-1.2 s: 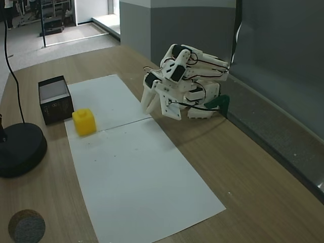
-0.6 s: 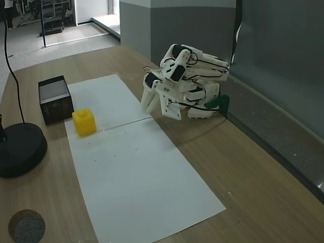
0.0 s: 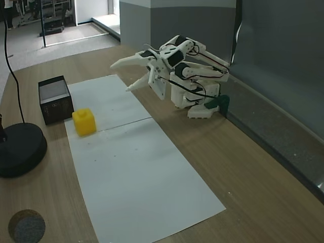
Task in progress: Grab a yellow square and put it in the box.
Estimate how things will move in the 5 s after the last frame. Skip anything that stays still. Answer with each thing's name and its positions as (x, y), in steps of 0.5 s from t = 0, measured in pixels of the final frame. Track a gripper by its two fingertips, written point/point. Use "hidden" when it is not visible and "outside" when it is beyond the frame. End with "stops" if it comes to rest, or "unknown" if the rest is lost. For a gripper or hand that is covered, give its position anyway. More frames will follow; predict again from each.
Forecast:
yellow block: (84, 122) (84, 122) (84, 122) (84, 122) (80, 114) (68, 88) (52, 54) (54, 93) (53, 101) stops
gripper: (125, 90)/(109, 71) (120, 72)/(103, 50) (114, 95)/(82, 95) (106, 115)/(76, 123) (98, 123)/(80, 128) (70, 86)/(56, 83) (53, 64)/(43, 57) (58, 92)/(48, 87) (61, 91)/(44, 83) (75, 5)/(74, 4) (128, 19)/(127, 19)

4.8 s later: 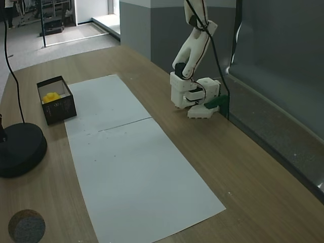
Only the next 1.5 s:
gripper: outside (134, 38)/(133, 38) (127, 69)/(127, 68) (133, 112)/(132, 112)

